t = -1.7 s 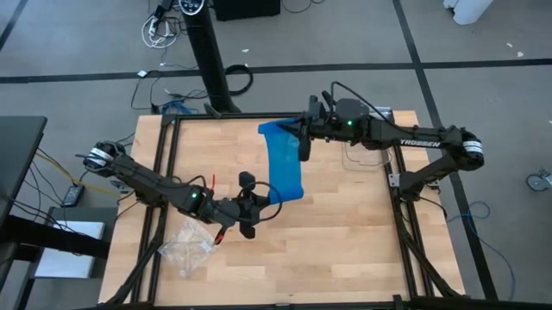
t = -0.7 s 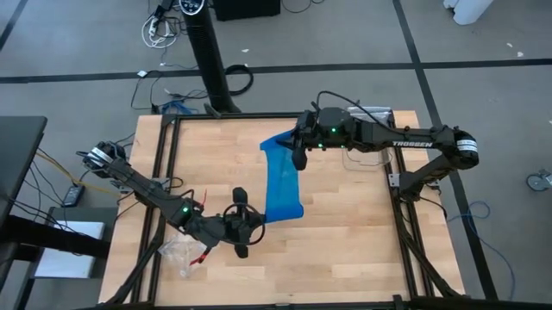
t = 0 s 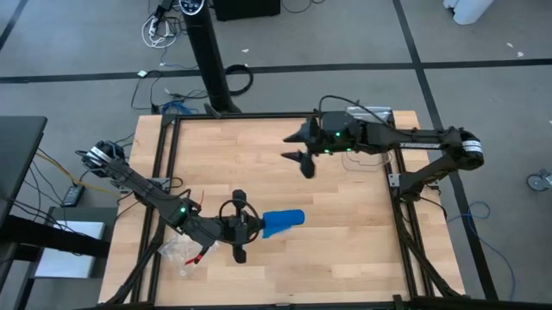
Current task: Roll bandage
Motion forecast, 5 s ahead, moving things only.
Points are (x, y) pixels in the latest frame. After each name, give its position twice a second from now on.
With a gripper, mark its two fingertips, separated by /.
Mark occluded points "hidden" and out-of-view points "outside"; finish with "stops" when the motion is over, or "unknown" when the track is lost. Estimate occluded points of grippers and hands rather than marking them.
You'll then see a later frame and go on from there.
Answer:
blue bandage: (283, 220) (288, 211) (293, 199) (295, 190) (295, 185) (296, 185) (297, 185) (298, 182) (295, 184) stops
robot's left gripper: (270, 223)/(270, 223) (271, 216)/(271, 217) (282, 197)/(282, 197) (283, 190)/(283, 191) (281, 187)/(282, 187) (283, 187)/(283, 188) (283, 187)/(283, 188) (284, 183)/(284, 183) (279, 174)/(279, 175) (276, 171)/(276, 171) (279, 187)/(279, 187)
robot's right gripper: (282, 155)/(284, 142) (305, 187)/(304, 176) (307, 201)/(306, 189) (299, 203)/(299, 188) (310, 203)/(310, 185) (303, 201)/(303, 184) (302, 200)/(302, 183) (290, 202)/(290, 194) (295, 216)/(295, 216) (306, 219)/(306, 219) (302, 203)/(302, 203)

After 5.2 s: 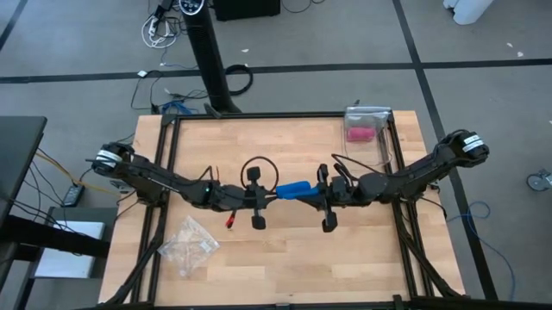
blue bandage: (295, 189) (296, 195) (297, 195) (297, 214) (296, 204) (296, 198) (297, 193) (297, 187) (297, 181) stops
robot's left gripper: (282, 194)/(282, 195) (283, 209)/(283, 210) (283, 213)/(283, 213) (284, 217)/(284, 218) (281, 208)/(281, 209) (282, 200)/(282, 200) (283, 196)/(283, 197) (283, 194)/(283, 194) (282, 181)/(282, 181) (286, 184)/(286, 185) (286, 190)/(286, 190)
robot's right gripper: (296, 197)/(296, 197) (290, 186)/(290, 184) (290, 190)/(290, 178) (289, 189)/(290, 176) (310, 194)/(311, 180) (311, 203)/(308, 186) (304, 203)/(301, 187) (295, 193)/(295, 191) (297, 200)/(297, 200) (297, 196)/(297, 194) (295, 190)/(295, 183)

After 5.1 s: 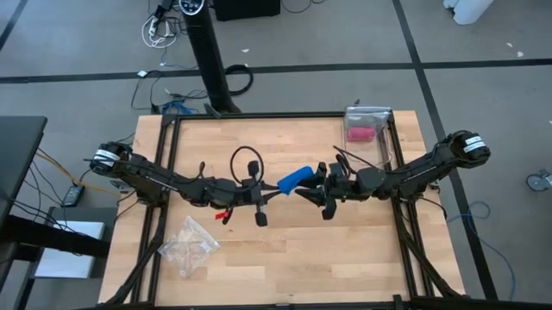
blue bandage: (295, 179) (291, 187) (289, 193) (293, 195) (293, 193) (292, 193) (291, 194) (291, 193) (291, 189) stops
robot's left gripper: (286, 191)/(286, 191) (282, 197)/(282, 198) (279, 200)/(279, 200) (284, 203)/(284, 203) (286, 200)/(286, 200) (276, 198)/(276, 199) (277, 201)/(277, 202) (278, 195)/(278, 196) (279, 190)/(279, 190) (279, 191)/(279, 192) (278, 194)/(278, 195)
robot's right gripper: (295, 189)/(295, 181) (293, 190)/(293, 183) (290, 197)/(293, 192) (290, 210)/(293, 205) (297, 205)/(298, 196) (316, 198)/(316, 188) (304, 190)/(304, 181) (286, 188)/(286, 187) (289, 196)/(289, 196) stops

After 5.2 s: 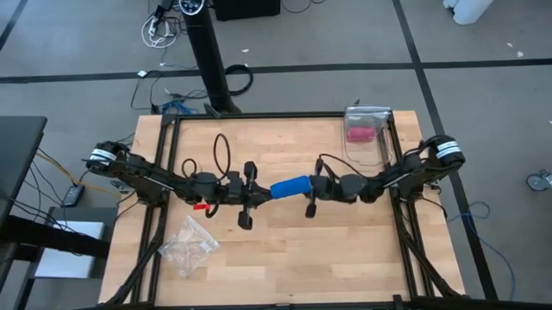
blue bandage: (291, 187) (291, 185) (291, 185) (291, 187) (286, 177) (284, 172) (285, 177) (286, 183) (286, 190) (285, 189) (283, 187)
robot's left gripper: (278, 195)/(278, 195) (278, 192)/(278, 192) (279, 193)/(279, 193) (280, 196)/(280, 197) (277, 181)/(278, 181) (277, 183)/(277, 183) (277, 183)/(277, 183) (274, 182)/(274, 182) (277, 196)/(277, 196) stops
robot's right gripper: (288, 183)/(288, 183) (289, 193)/(289, 193) (291, 194)/(291, 194) (290, 194)/(290, 194) (288, 204)/(288, 198) (288, 196)/(289, 190) (291, 189)/(291, 183) (291, 188)/(292, 182) (294, 191)/(295, 186) stops

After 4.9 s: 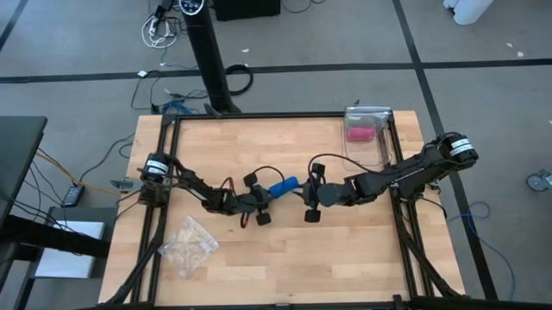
clear plastic wrapper: (189, 246) (189, 246) (189, 246) (189, 246) (189, 246) (189, 246) (189, 246) (191, 243) (194, 239) (216, 226) (214, 225)
robot's left gripper: (274, 193)/(276, 197) (273, 195)/(274, 200) (270, 197)/(271, 201) (264, 203)/(265, 204) (263, 202)/(263, 202) (263, 209)/(263, 210) (245, 244)/(245, 249) (189, 236)/(190, 238) (191, 226)/(191, 227) (230, 205)/(231, 206) (216, 219)/(216, 219)
robot's right gripper: (294, 191)/(294, 187) (294, 191)/(294, 188) (289, 185)/(289, 185) (282, 184)/(282, 184) (285, 196)/(285, 196) (286, 198)/(286, 196) (286, 202)/(287, 195) (288, 202)/(289, 196) (288, 202)/(288, 198) stops

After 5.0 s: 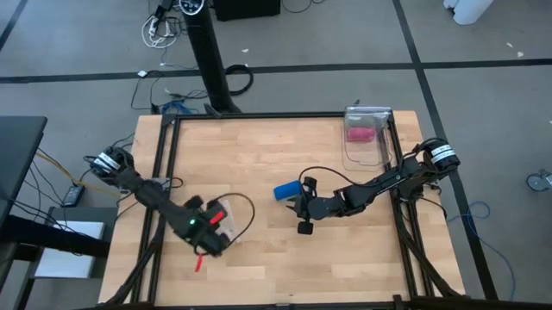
clear plastic wrapper: (214, 225) (215, 226) (220, 221) (244, 218) (240, 216) (238, 215) (238, 212) (248, 206) (269, 202) stops
robot's left gripper: (216, 219)/(216, 219) (182, 242)/(182, 242) (199, 208)/(200, 208) (237, 188)/(237, 188) (239, 221)/(239, 221) (241, 238)/(241, 238) (241, 239)/(241, 240) (245, 232)/(245, 233) (251, 207)/(253, 213) (264, 201)/(266, 210) (266, 205)/(266, 206)
robot's right gripper: (287, 206)/(288, 201) (287, 206)/(288, 201) (287, 206)/(287, 201) (281, 217)/(280, 212) (274, 226)/(272, 220) (258, 227)/(255, 221) (255, 216)/(254, 213) (265, 204)/(265, 203) (288, 194)/(288, 194) stops

